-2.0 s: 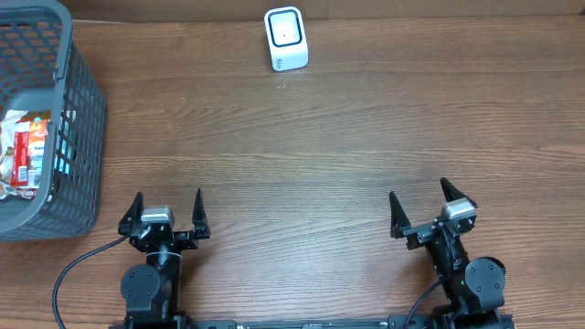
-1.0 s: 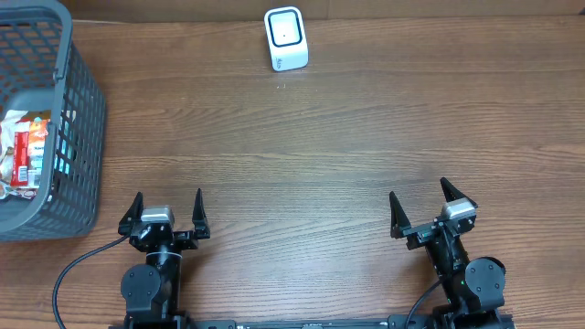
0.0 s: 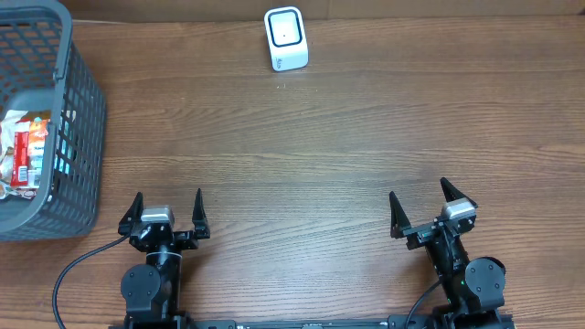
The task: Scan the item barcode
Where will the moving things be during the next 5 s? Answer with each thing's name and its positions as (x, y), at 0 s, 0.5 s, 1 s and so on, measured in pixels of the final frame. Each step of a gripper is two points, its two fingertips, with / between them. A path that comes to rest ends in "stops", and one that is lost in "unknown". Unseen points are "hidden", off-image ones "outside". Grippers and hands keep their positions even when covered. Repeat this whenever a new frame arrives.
robot's left gripper: (145, 193)/(195, 192) (145, 193)/(195, 192) (145, 193)/(195, 192) (145, 193)/(195, 192) (145, 193)/(195, 192) (145, 193)/(195, 192) (155, 188)/(205, 192) (138, 208)/(194, 212) (102, 196)/(172, 200) (89, 140)/(162, 146) (45, 79)/(124, 76)

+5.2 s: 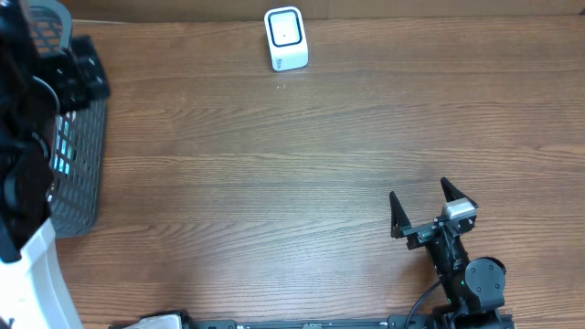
teal and orange snack packet: hidden (37, 146) (37, 146) (37, 146) (37, 146) (37, 146) (37, 146) (37, 146) (37, 146) (23, 122) (8, 95)
robot's left gripper: outside/(79, 47) outside/(13, 59) outside outside/(1, 104) outside/(49, 123) (16, 151)/(63, 132) (30, 158)/(73, 140) (42, 165)/(84, 147) (52, 162)/(83, 148) (47, 152)/(69, 142) outside/(13, 92)

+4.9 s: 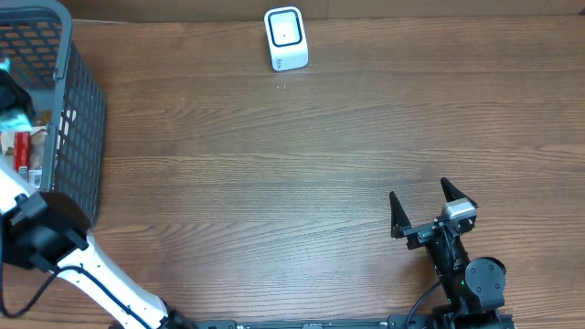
teal and orange snack packet: (9, 97) (2, 87) (87, 62) (186, 108) (285, 154) (302, 169) (307, 185) (306, 196) stops
robot's left gripper: outside/(23, 100) outside/(3, 70) (82, 65)/(118, 58) (221, 89)/(254, 93) (267, 154)/(297, 158) (290, 178)/(317, 178) (294, 197)/(318, 193) (294, 205)/(317, 202) (284, 211)/(327, 205) (284, 194)/(330, 191) (210, 128)/(267, 126)

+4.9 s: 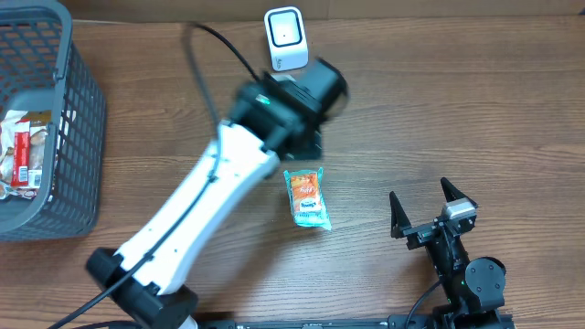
beige and brown snack pouch: (26, 154) (26, 154) (26, 154) (26, 154) (26, 154) (25, 153) (25, 150) (22, 145) (11, 128) (15, 110) (91, 101)
red stick packet: (21, 154) (21, 154) (21, 154) (21, 154) (21, 154) (21, 154) hidden hidden hidden hidden (84, 106)
robot's left gripper: (242, 143)/(296, 143) (73, 89)/(137, 73) outside outside outside/(14, 121) (8, 157)/(56, 146) (30, 158)/(57, 152) (47, 151)/(48, 151) (20, 114)/(21, 114) outside (102, 106)/(103, 106)

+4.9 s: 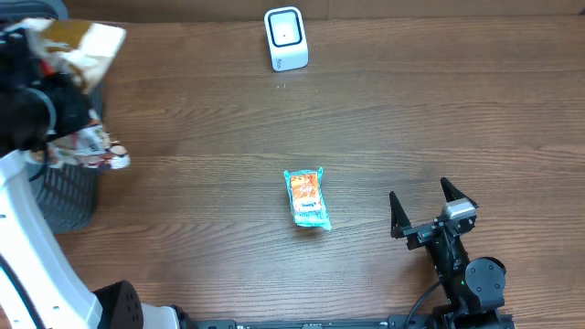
beige and brown snack pouch: (69, 95) (175, 123) (215, 178) (218, 196) (216, 196) (216, 196) (216, 196) (214, 196) stops
red stick packet: (62, 101) (174, 130) (215, 181) (216, 196) (214, 196) (213, 195) (213, 195) (211, 195) (210, 197) (208, 199) (207, 201)
robot's left gripper: (81, 107)/(83, 106) (181, 130)/(182, 130) (216, 182)/(219, 181) (216, 202)/(227, 199) (211, 204)/(233, 199) (206, 204)/(232, 201) (201, 199)/(224, 196) (202, 204)/(220, 202) (207, 205)/(215, 205) (197, 213)/(204, 214) (200, 208)/(210, 208)

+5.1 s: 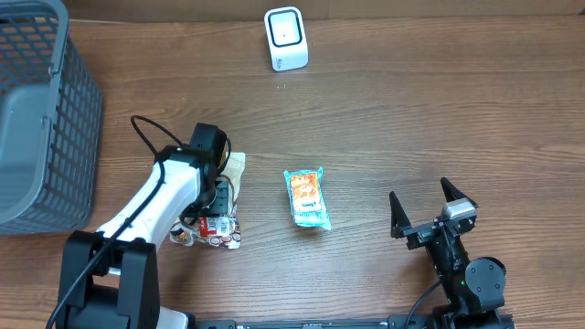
beige and brown snack pouch: (210, 199) (218, 194) (223, 194) stops
red stick packet: (207, 202) (212, 196) (218, 196) stops
robot's left gripper: (201, 209)/(211, 210) (211, 201)/(221, 201) (208, 203)/(227, 203) (193, 158)/(227, 156) (169, 130)/(217, 122) stops
robot's right gripper: (394, 195)/(442, 181) (394, 195)/(442, 181) (394, 195)/(442, 181) (394, 195)/(442, 181) (394, 195)/(442, 181) (394, 195)/(442, 181) (388, 199)/(431, 182) (425, 195)/(477, 182) (407, 143)/(448, 145) (327, 171)/(375, 170) (290, 192)/(334, 184)

